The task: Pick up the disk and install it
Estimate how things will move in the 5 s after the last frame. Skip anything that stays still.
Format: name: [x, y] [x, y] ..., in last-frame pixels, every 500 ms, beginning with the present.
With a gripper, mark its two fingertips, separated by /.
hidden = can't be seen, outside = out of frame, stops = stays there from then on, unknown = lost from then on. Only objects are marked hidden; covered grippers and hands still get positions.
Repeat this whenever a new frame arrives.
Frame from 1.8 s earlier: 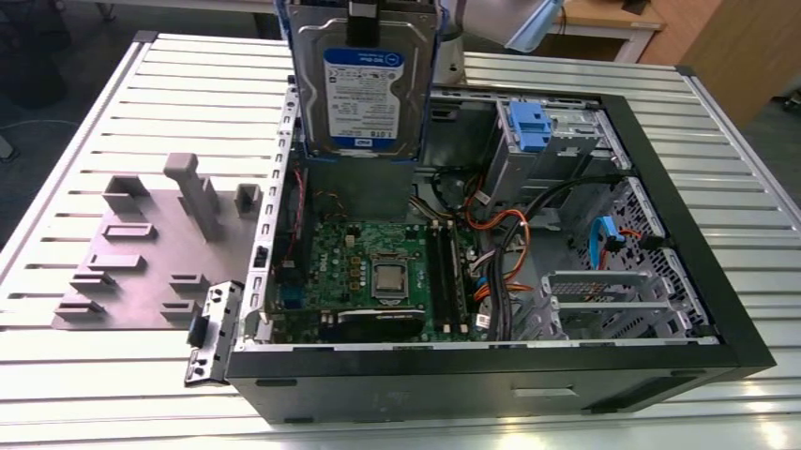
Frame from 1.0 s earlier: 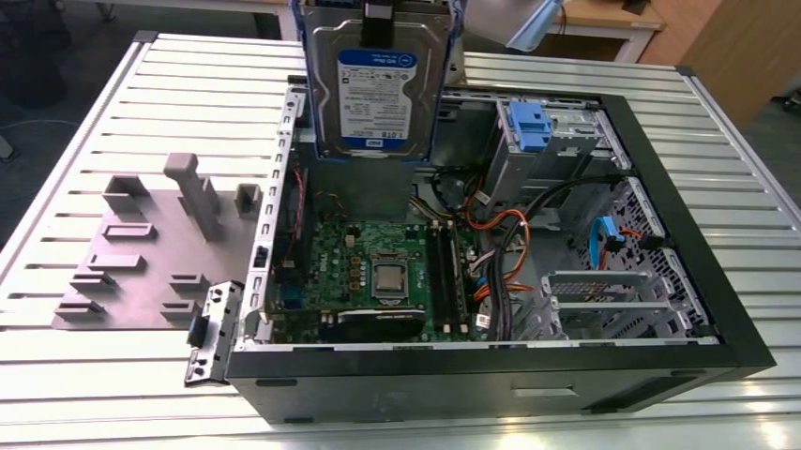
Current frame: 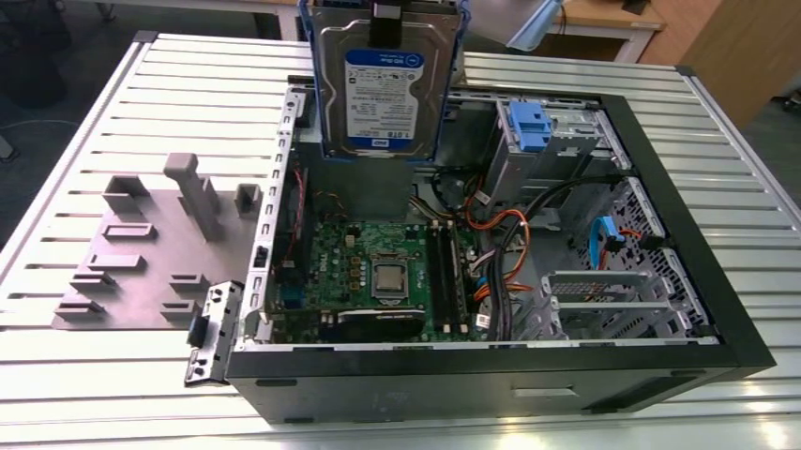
hard disk in blue caddy: [383, 81] [383, 81] [383, 80] [383, 79] [383, 79] [383, 80] [390, 81] [398, 83] [403, 85] [406, 89] [407, 95]
gripper: [388, 32]/[388, 51] [388, 31]/[388, 51] [388, 31]/[388, 50] [388, 30]/[388, 49] [388, 30]/[388, 49] [388, 31]/[388, 50] [395, 32]/[395, 51] [405, 33]/[406, 52] [409, 36]/[410, 55] [411, 42]/[412, 62] [413, 51]/[414, 71]

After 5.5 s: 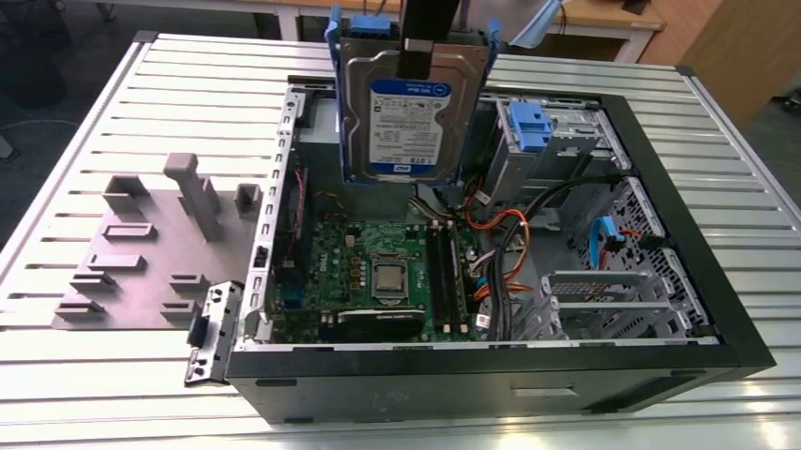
hard disk in blue caddy: [409, 104] [411, 113] [413, 121] [414, 127] [416, 134] [418, 135] [429, 136] [446, 139] [470, 140] [494, 141] [517, 142]
gripper: [415, 60]/[416, 81] [417, 69]/[418, 90] [418, 76]/[420, 99] [420, 83]/[421, 106] [421, 88]/[423, 111] [423, 90]/[424, 113] [434, 91]/[436, 115] [452, 92]/[456, 116] [474, 94]/[478, 117] [499, 95]/[505, 118] [525, 97]/[532, 120]

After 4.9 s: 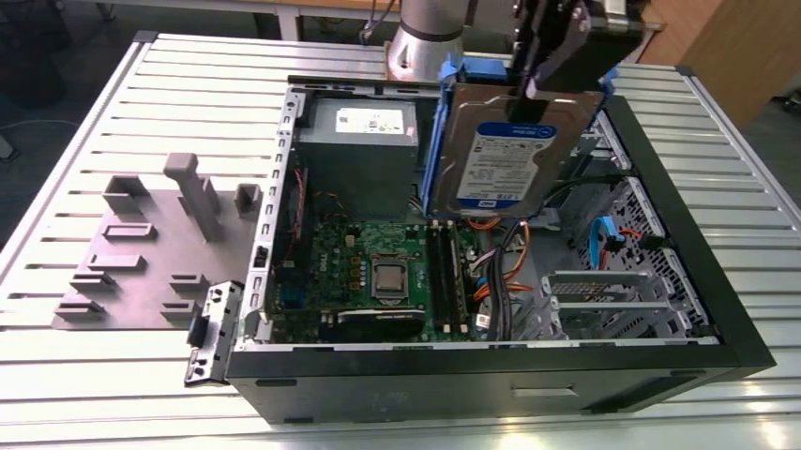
hard disk in blue caddy: [513, 141] [534, 143] [554, 145] [564, 146] [566, 146] [568, 146] [569, 148] [572, 154] [576, 165] [579, 175] [583, 184]
gripper: [520, 96]/[526, 119] [544, 98]/[552, 121] [563, 99]/[572, 122] [572, 100]/[581, 123] [574, 100]/[584, 123] [575, 100]/[584, 123] [575, 102]/[584, 125] [579, 108]/[588, 132] [583, 118]/[593, 143] [588, 128]/[598, 153] [592, 136]/[603, 163]

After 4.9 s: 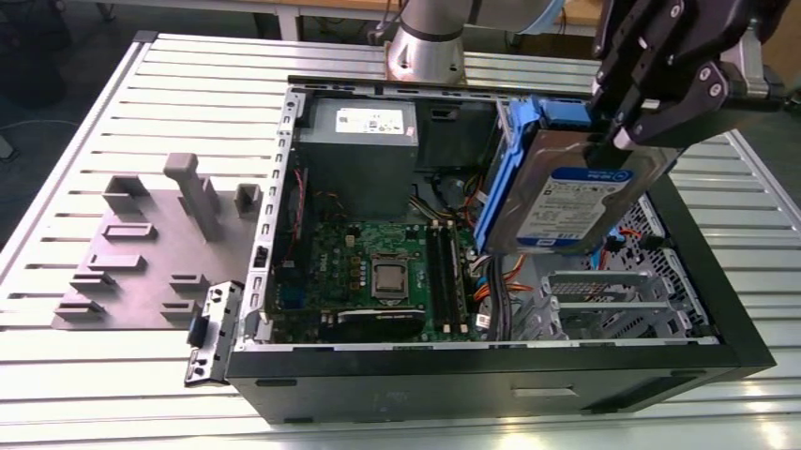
hard disk in blue caddy: [582, 183] [585, 189] [587, 196] [590, 202] [593, 211] [598, 218] [609, 220] [620, 222] [630, 224] [641, 226] [651, 227]
gripper: [591, 134]/[602, 161] [595, 142]/[606, 169] [598, 148]/[609, 176] [601, 154]/[612, 182] [604, 161]/[616, 191] [610, 169]/[622, 199] [622, 171]/[635, 201] [640, 173]/[653, 202] [659, 173]/[674, 203] [675, 175]/[691, 204] [679, 180]/[694, 209]

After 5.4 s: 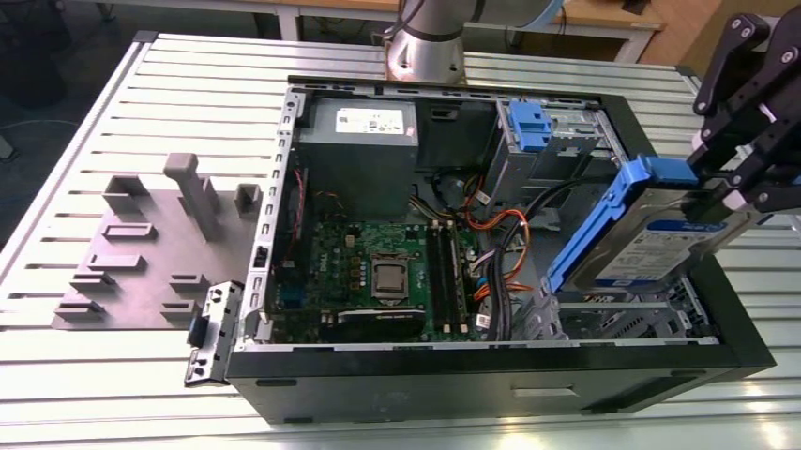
hard disk in blue caddy: [660, 229] [660, 231] [661, 233] [660, 234] [657, 237] [653, 241] [648, 248] [642, 255] [636, 261] [630, 267] [625, 272]
gripper: [686, 182]/[702, 211] [690, 185]/[705, 213] [689, 185]/[705, 214] [688, 187]/[704, 215] [686, 190]/[701, 219] [681, 195]/[696, 224] [674, 203]/[688, 231] [667, 210]/[680, 238] [660, 217]/[673, 244] [653, 224]/[665, 251] [647, 230]/[659, 257]

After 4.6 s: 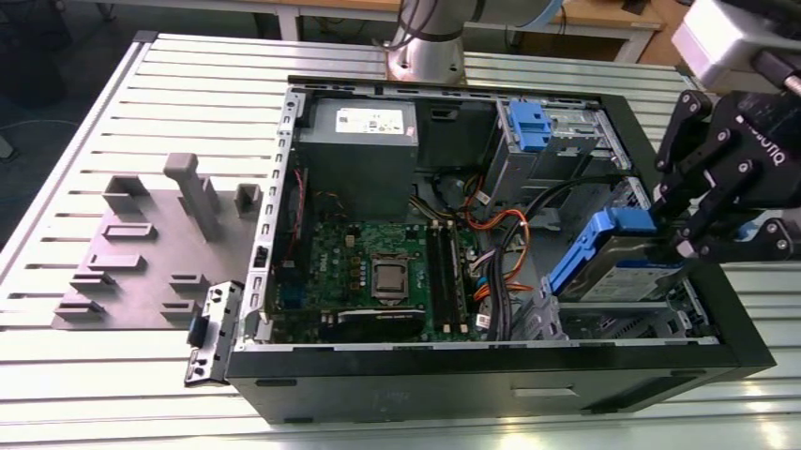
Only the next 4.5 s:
hard disk in blue caddy: [628, 269] [625, 273] [621, 278] [617, 283] [614, 286] [611, 289] [608, 292] [600, 301] [591, 310] [591, 310]
gripper: [652, 225]/[664, 252] [646, 232]/[657, 258] [640, 238]/[651, 264] [634, 244]/[645, 270] [629, 249]/[639, 275] [624, 255]/[634, 280] [622, 257]/[632, 282] [622, 257]/[631, 283] [620, 250]/[635, 289] [621, 251]/[635, 290]

